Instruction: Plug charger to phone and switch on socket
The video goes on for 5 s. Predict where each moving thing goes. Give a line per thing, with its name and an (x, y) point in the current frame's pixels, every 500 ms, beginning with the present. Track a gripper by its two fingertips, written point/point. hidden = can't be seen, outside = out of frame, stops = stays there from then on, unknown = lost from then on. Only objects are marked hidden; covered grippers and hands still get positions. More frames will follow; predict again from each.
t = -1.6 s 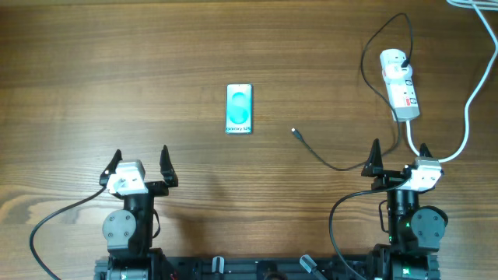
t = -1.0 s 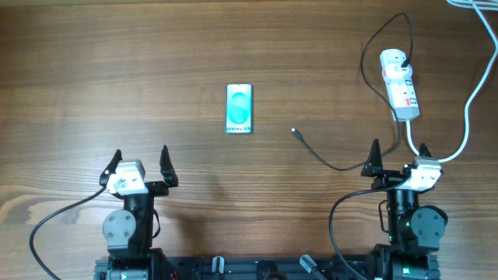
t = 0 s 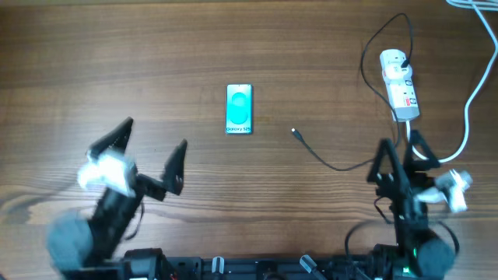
blue-screen smartphone: (239, 109) (239, 109) (239, 109) (239, 109) (239, 109) (239, 109) (239, 110) (238, 111) (234, 104) (221, 71) (221, 71)
robot's left gripper: (134, 120)/(184, 140) (187, 79)/(227, 78) (202, 94)/(240, 86) (218, 103)/(253, 102) (226, 112)/(259, 113) (226, 112)/(255, 112) (229, 113)/(250, 113) (228, 118)/(250, 116) (234, 113)/(248, 98) (222, 81)/(220, 57) (227, 82)/(226, 59)
robot's right gripper: (385, 139)/(413, 131) (360, 104)/(396, 111) (329, 129)/(364, 142) (329, 121)/(364, 135) (329, 120)/(364, 134) (328, 120)/(363, 134) (327, 120)/(362, 134) (328, 120)/(362, 134) (323, 120)/(356, 135) (300, 104)/(324, 120) (222, 78)/(265, 73)

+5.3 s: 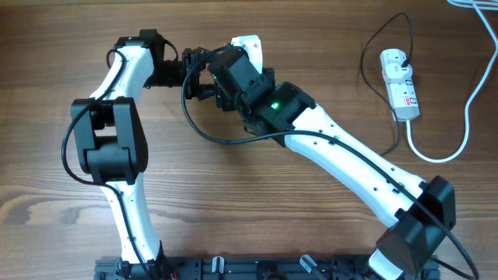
blue-screen smartphone: hidden hidden hidden hidden hidden hidden hidden (216, 40) (209, 57) (200, 60) (198, 61)
robot's left gripper: (231, 84)/(230, 60) (232, 85)/(231, 61) (233, 84)/(232, 60) (229, 81)/(226, 52) (228, 71)/(226, 50) (228, 69)/(227, 53) (232, 65)/(231, 62) (217, 45)/(217, 44) (209, 57)/(210, 57) (195, 53)/(195, 53) (195, 54)/(196, 54)
robot's right gripper: (225, 80)/(255, 77) (230, 80)/(242, 79) (234, 79)/(235, 78) (245, 64)/(245, 65) (234, 68)/(235, 69) (231, 72)/(231, 73) (231, 69)/(231, 71) (287, 62)/(323, 79) (288, 147)/(310, 140) (295, 145)/(312, 136) (294, 137)/(299, 134)

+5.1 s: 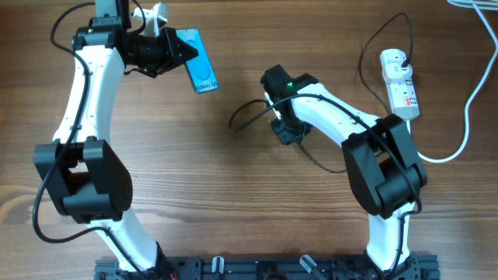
blue-screen smartphone: (198, 61) (198, 61) (201, 51) (204, 29) (223, 34) (243, 39) stops
black charger cable: (373, 96) (373, 96) (366, 96) (332, 87) (331, 86) stops
robot's left gripper: (195, 54)/(196, 54) (195, 54)/(196, 54) (200, 41)/(200, 41) (201, 16)/(201, 16) (238, 24)/(238, 24) (244, 31)/(244, 31) stops
robot's right gripper: (294, 136)/(296, 135) (292, 150)/(300, 146) (288, 143)/(288, 143) (256, 101)/(256, 101) (253, 102)/(253, 102) (259, 101)/(259, 101) (258, 101)/(258, 101) (254, 101)/(255, 101) stops

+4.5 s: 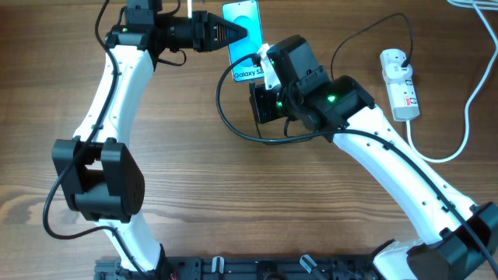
blue-screen smartphone: (244, 40) (243, 42) (243, 43) (241, 44) (238, 45) (242, 56) (252, 78) (260, 95) (264, 102) (271, 105) (272, 106)
black charger cable: (328, 85) (327, 85) (327, 85) (326, 86) (326, 86) (328, 89) (333, 97) (338, 102) (341, 103) stops
robot's left gripper: (245, 33)/(245, 33) (245, 34)/(245, 34) (245, 35)/(245, 35) (243, 38)/(243, 38) (240, 38)/(240, 38) (239, 40)/(239, 40) (251, 85)/(251, 85) (264, 95)/(264, 94) (262, 99)/(265, 98) (237, 93)/(263, 87) (175, 47)/(215, 44)
robot's right gripper: (253, 100)/(254, 100) (253, 100)/(253, 100) (253, 100)/(253, 100) (251, 101)/(252, 101) (249, 100)/(249, 100) (243, 94)/(257, 89) (320, 77)/(357, 83) (330, 77)/(368, 86) (330, 79)/(368, 87) (339, 76)/(379, 87) (429, 62)/(464, 82)

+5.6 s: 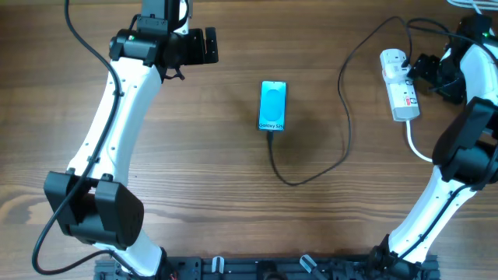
robot's right gripper: (412, 79)/(444, 97) (411, 81)/(443, 98) (410, 81)/(441, 98) (410, 81)/(440, 98) (409, 81)/(440, 98) (394, 79)/(427, 95) (418, 93)/(465, 116) (415, 149)/(440, 191) (375, 151)/(419, 152) (353, 148)/(397, 138) (361, 144)/(405, 140)

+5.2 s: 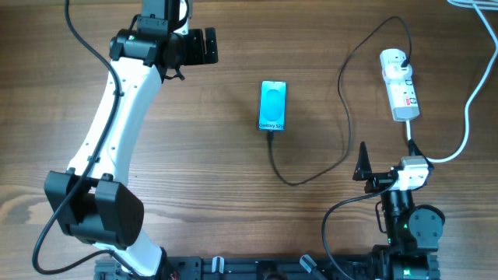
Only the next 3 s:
robot's left gripper: (175, 49)/(214, 46) (175, 49)/(214, 47) (145, 122)/(185, 118) (125, 160)/(165, 153) (111, 154)/(154, 145) (119, 151)/(162, 146) (121, 150)/(164, 147)

